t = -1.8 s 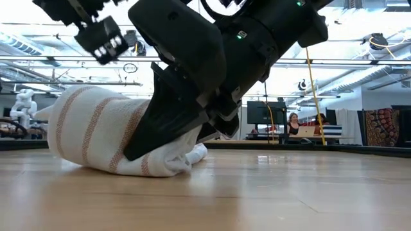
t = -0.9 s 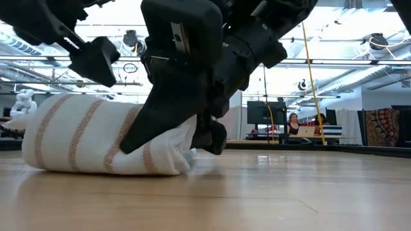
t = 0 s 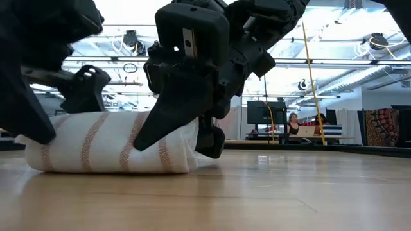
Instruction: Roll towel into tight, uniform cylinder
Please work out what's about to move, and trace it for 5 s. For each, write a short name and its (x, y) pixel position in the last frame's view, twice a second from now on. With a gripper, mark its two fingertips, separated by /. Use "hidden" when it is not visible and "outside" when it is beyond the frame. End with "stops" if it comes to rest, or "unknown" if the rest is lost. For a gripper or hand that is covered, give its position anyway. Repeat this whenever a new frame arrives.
white towel with red stripes: (110, 142) (114, 142) (112, 138) (98, 137) (77, 137) (74, 137) (85, 137) (90, 137) stops
robot's left gripper: (106, 134)/(47, 137) (106, 150)/(60, 158) (98, 152)/(69, 157) (71, 153)/(42, 148) (46, 157)/(8, 145) (45, 157)/(9, 141) (61, 155)/(31, 141) (67, 155)/(39, 142) stops
robot's right gripper: (141, 152)/(149, 167) (142, 141)/(151, 160) (202, 71)/(200, 104) (132, 83)/(163, 108) (124, 96)/(158, 107) (119, 106)/(152, 122) (114, 110)/(148, 127) (123, 155)/(154, 153) (163, 109)/(178, 114) (130, 121)/(159, 127) (128, 129)/(155, 137)

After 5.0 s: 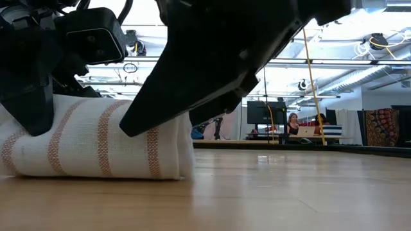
white towel with red stripes: (91, 137) (90, 138) (88, 134) (94, 133) (112, 132) (127, 130) (127, 132) (127, 133) (129, 133) (116, 132) (112, 132)
robot's left gripper: (68, 154)/(41, 140) (70, 154)/(44, 140) (69, 114)/(39, 75) (69, 57)/(4, 4) (98, 60)/(48, 23) (129, 95)/(101, 86) (123, 116)/(85, 102) (119, 141)/(90, 142) (117, 147)/(93, 145) (100, 157)/(63, 143) (99, 157)/(73, 128)
robot's right gripper: (128, 129)/(155, 137) (126, 160)/(147, 163) (130, 161)/(145, 167) (133, 158)/(144, 169) (150, 133)/(157, 152) (157, 116)/(164, 138) (157, 113)/(165, 136) (156, 112)/(165, 135) (180, 71)/(190, 122) (186, 59)/(189, 96) (158, 62)/(173, 91)

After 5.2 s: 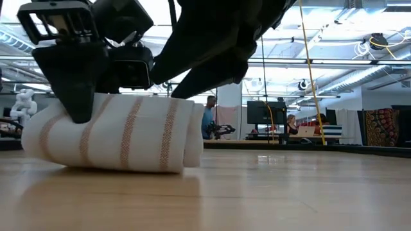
white towel with red stripes: (114, 132) (119, 134) (118, 133) (113, 130) (110, 131) (105, 131) (101, 132) (104, 132) (112, 133) (121, 133) (125, 133)
robot's left gripper: (98, 155)/(79, 123) (104, 155)/(90, 124) (101, 152)/(90, 118) (104, 123)/(91, 86) (117, 73)/(105, 34) (102, 106)/(89, 89) (74, 74)/(68, 57) (49, 137)/(46, 128) (75, 160)/(72, 153) (32, 129)/(24, 111) (62, 167)/(54, 160)
robot's right gripper: (155, 79)/(174, 97) (144, 115)/(167, 127) (135, 130)/(160, 138) (134, 129)/(161, 139) (134, 129)/(161, 139) (159, 75)/(177, 97) (213, 78)/(216, 92) (194, 122)/(194, 122) (188, 129)/(188, 129) (243, 133)/(243, 133) (200, 163)/(200, 163)

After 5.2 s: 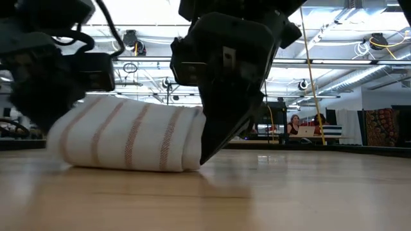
white towel with red stripes: (127, 133) (138, 135) (138, 135) (127, 136) (111, 137) (116, 140) (121, 140) (123, 140) (138, 140) (165, 141) (179, 141)
robot's left gripper: (82, 161)/(75, 154) (54, 141)/(47, 125) (130, 30)/(118, 11) (123, 117)/(117, 114) (95, 69)/(93, 65) (97, 86)/(95, 84) (90, 109)/(87, 106) (43, 86)/(39, 83) (47, 151)/(42, 149) (116, 161)/(114, 160) (105, 120)/(102, 118)
robot's right gripper: (194, 161)/(194, 161) (232, 151)/(232, 151) (194, 72)/(194, 72) (135, 65)/(135, 65) (105, 83)/(105, 83) (110, 101)/(110, 101) (112, 90)/(112, 90) (187, 35)/(187, 35) (208, 32)/(208, 32) (203, 26)/(203, 26) (299, 110)/(299, 110)

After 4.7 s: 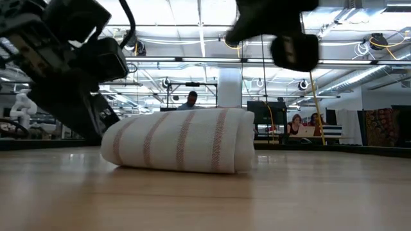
robot's left gripper: (97, 142)/(94, 140) (111, 136)/(109, 135) (126, 147)/(124, 146) (112, 147)/(111, 145) (118, 37)/(116, 34) (122, 18)/(120, 15) (119, 20)/(117, 18) (84, 48)/(83, 48) (63, 29)/(63, 29) (58, 42)/(58, 42) (87, 43)/(87, 43)
robot's right gripper: (226, 38)/(226, 38) (297, 149)/(297, 149) (255, 152)/(255, 152) (238, 142)/(238, 142) (233, 53)/(233, 53) outside (242, 7)/(242, 7) (248, 40)/(248, 40) (254, 16)/(254, 16) (288, 68)/(288, 68) (323, 85)/(323, 85)

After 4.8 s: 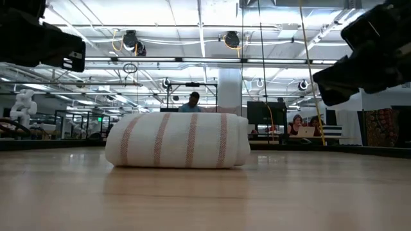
robot's left gripper: (74, 39)/(74, 39) (102, 49)/(102, 49) (102, 49)/(102, 49) (99, 56)/(99, 56) (99, 64)/(99, 64) (99, 55)/(99, 55) (97, 52)/(97, 52) (97, 53)/(97, 53) (97, 53)/(97, 53) (101, 57)/(101, 57) (99, 57)/(99, 57)
robot's right gripper: (312, 78)/(312, 78) (326, 75)/(326, 75) (344, 64)/(344, 64) (359, 40)/(359, 40) (356, 48)/(356, 48) (341, 49)/(341, 49) (339, 50)/(339, 50) (336, 46)/(336, 46) (330, 50)/(330, 50) stops

